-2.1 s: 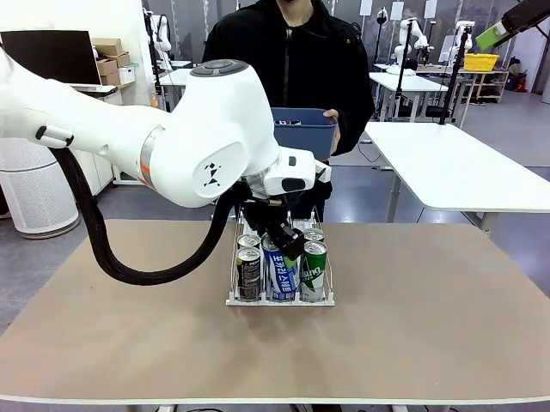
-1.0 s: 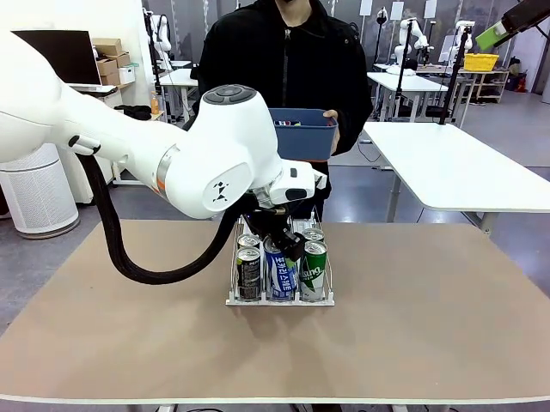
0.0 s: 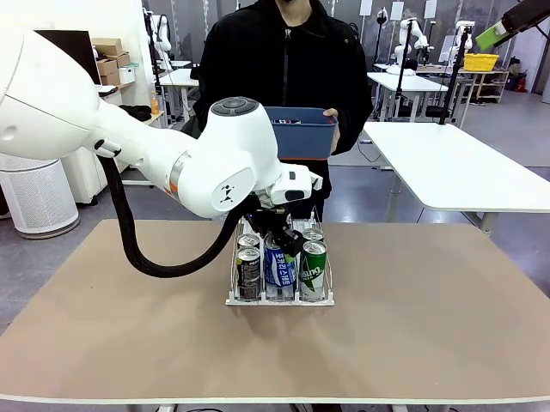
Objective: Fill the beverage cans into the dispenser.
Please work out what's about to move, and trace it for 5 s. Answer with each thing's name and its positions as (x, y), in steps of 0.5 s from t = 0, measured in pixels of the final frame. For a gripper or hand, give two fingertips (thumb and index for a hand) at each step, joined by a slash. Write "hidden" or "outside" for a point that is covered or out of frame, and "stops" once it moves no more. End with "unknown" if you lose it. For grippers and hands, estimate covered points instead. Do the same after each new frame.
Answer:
blue Pocari Sweat can: (279, 259) (277, 269) (278, 271) stops
robot's left gripper: (290, 260)/(273, 248) (284, 269)/(268, 257) (284, 270)/(268, 258) (285, 270)/(269, 258) (289, 271)/(266, 253) (291, 261)/(264, 241) (297, 250)/(269, 230) (297, 251)/(269, 231) (297, 250)/(270, 230) (299, 248)/(271, 228) (298, 223)/(271, 202)

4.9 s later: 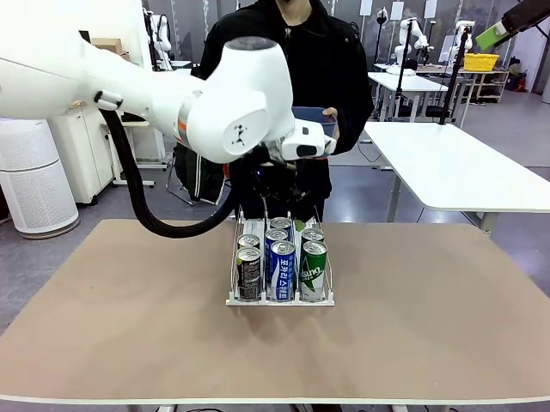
hand on the left: outside outside (241, 110)/(233, 146) (241, 111)/(233, 148) (240, 110)/(232, 147) (239, 109)/(230, 146) (240, 110)/(233, 144) (247, 112)/(246, 135) (255, 115)/(259, 125) (260, 118)/(270, 118) (261, 118)/(270, 118)
robot's left gripper: (299, 229)/(272, 208) (275, 190)/(249, 175) (225, 163)/(198, 151) (196, 154)/(171, 143) (179, 127)/(156, 117) (176, 98)/(154, 88) (174, 92)/(151, 82) stops

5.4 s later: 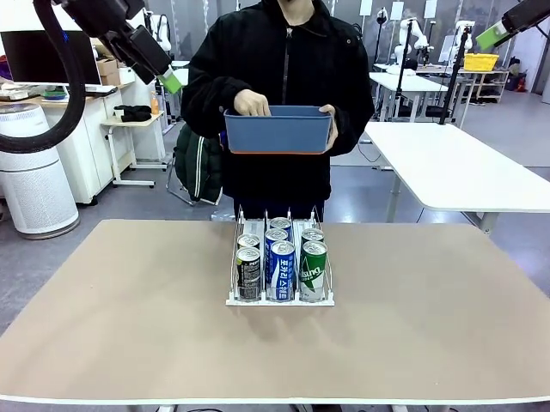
black beverage can: hidden (271, 108) (271, 93) (264, 89) (264, 90) (265, 91) (260, 88) (202, 77) (184, 87) (175, 102) (172, 114)
hand on the left: (261, 118)/(271, 118) (262, 104)/(271, 107) (261, 90)/(267, 95) (255, 86)/(260, 92) (255, 87)/(260, 93) (256, 88)/(261, 94) (253, 84)/(258, 89) (216, 80)/(203, 91) (203, 90)/(185, 105) (195, 103)/(177, 121) (193, 115)/(174, 134)

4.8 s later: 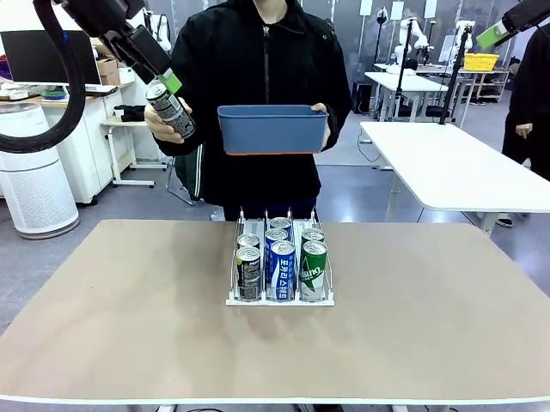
hand on the right: (312, 107)/(322, 146) (316, 113)/(324, 153) (317, 114)/(326, 153) (318, 114)/(326, 153) (319, 114)/(327, 153) (320, 115)/(328, 154) stops
robot's left gripper: (175, 92)/(152, 82) (176, 92)/(152, 82) (157, 84)/(133, 71) (157, 89)/(136, 74) (160, 90)/(139, 75) (160, 93)/(141, 77) (164, 96)/(147, 78) (171, 100)/(153, 83) (176, 105)/(158, 89) (176, 111)/(159, 95) (177, 111)/(159, 94)

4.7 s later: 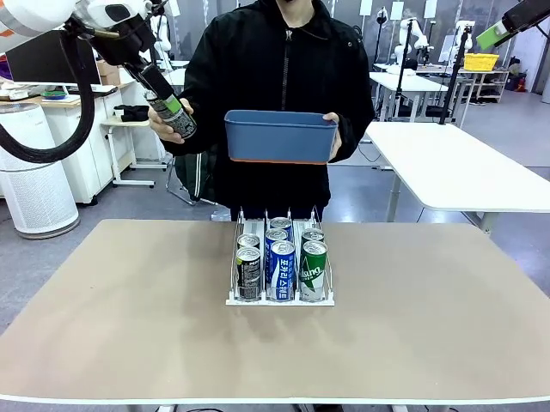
hand on the left: (192, 112)/(173, 131) (192, 110)/(172, 130) (192, 110)/(172, 130) (193, 111)/(174, 130) (192, 112)/(173, 131) (193, 112)/(174, 131) (193, 112)/(174, 131) (193, 112)/(174, 132) (191, 102)/(153, 127) (189, 92)/(133, 122) (201, 96)/(161, 129)
hand on the right: (323, 118)/(331, 157) (322, 117)/(330, 156) (322, 117)/(330, 156) (324, 115)/(332, 154) (323, 115)/(331, 154) (323, 115)/(331, 154) (322, 115)/(331, 155) (324, 116)/(331, 156) (318, 114)/(326, 154) stops
robot's left gripper: (176, 111)/(158, 95) (177, 111)/(161, 96) (177, 110)/(168, 101) (173, 107)/(171, 105) (177, 111)/(166, 101) stops

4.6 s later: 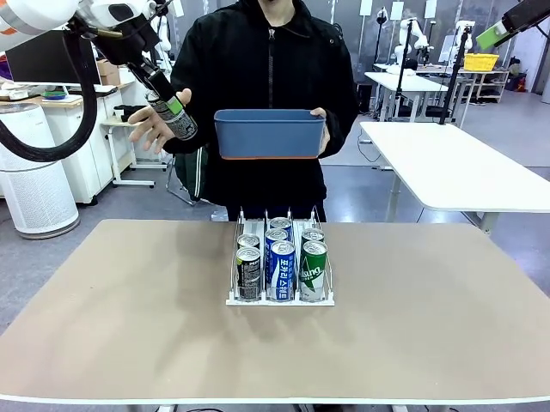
black beverage can: (172, 113) (172, 113) (172, 113) (173, 115) (182, 125) (210, 165) (231, 205) (239, 229) (242, 248) (244, 262) (243, 274)
blue plastic bin: (270, 134) (275, 133) (280, 131) (284, 131) stops
hand on the left: (188, 90)/(129, 121) (205, 98)/(169, 131) (221, 105)/(208, 141) (232, 110)/(233, 147) (232, 110)/(234, 148) (231, 111)/(233, 149) outside outside outside outside (235, 111)/(237, 150)
hand on the right: (311, 112)/(320, 152) (316, 112)/(325, 151) (322, 111)/(330, 150) (325, 111)/(334, 150) stops
robot's left gripper: (177, 112)/(166, 102) (177, 112)/(166, 102) (177, 112)/(166, 102) (177, 112)/(166, 102) (186, 123)/(175, 114) (215, 154)/(205, 142) (239, 215)/(235, 199) (242, 221)/(238, 205) (246, 238)/(239, 221) (256, 277)/(248, 256) (250, 284)/(241, 263)

